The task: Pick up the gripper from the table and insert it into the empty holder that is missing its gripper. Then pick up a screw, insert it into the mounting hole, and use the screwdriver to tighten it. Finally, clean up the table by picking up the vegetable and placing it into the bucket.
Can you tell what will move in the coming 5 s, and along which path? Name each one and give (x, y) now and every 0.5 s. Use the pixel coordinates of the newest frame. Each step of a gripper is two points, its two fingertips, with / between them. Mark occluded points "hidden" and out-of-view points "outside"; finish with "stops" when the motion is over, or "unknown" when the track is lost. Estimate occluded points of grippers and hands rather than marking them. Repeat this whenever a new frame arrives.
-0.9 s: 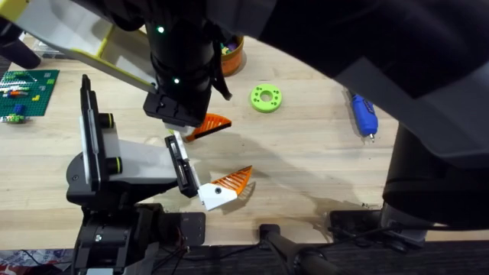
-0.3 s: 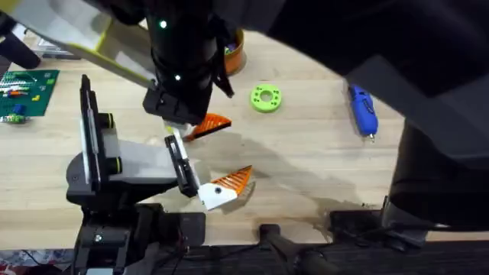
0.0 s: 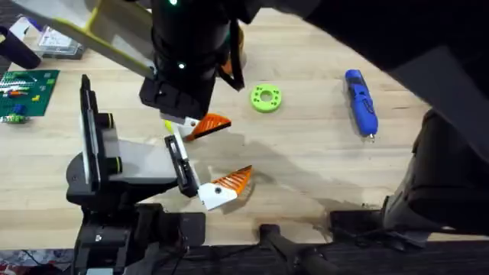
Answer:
robot's right gripper: (180, 109)/(180, 109) (171, 102)/(171, 102) (184, 98)/(184, 98) (177, 100)/(177, 100) (177, 113)/(177, 113) (184, 120)/(184, 120) (184, 113)/(184, 113) (181, 118)/(181, 118) (186, 115)/(186, 115) stops

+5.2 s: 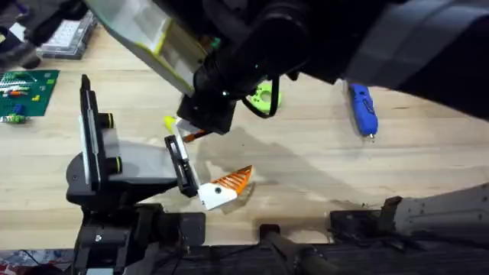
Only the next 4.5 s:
robot's left gripper: (232, 125)/(251, 166) (232, 125)/(251, 166) (232, 125)/(251, 166) (232, 125)/(251, 166) (232, 125)/(251, 166) (232, 125)/(251, 166) (232, 125)/(251, 166) (232, 125)/(251, 166) (233, 127)/(250, 163) (241, 144)/(241, 144)
robot's right gripper: (186, 117)/(186, 117) (189, 121)/(189, 121) (189, 123)/(189, 123) (189, 123)/(189, 123) (183, 144)/(199, 99) (189, 128)/(208, 78) (205, 119)/(226, 73) (236, 145)/(248, 97) (238, 154)/(244, 105) (238, 150)/(246, 102)

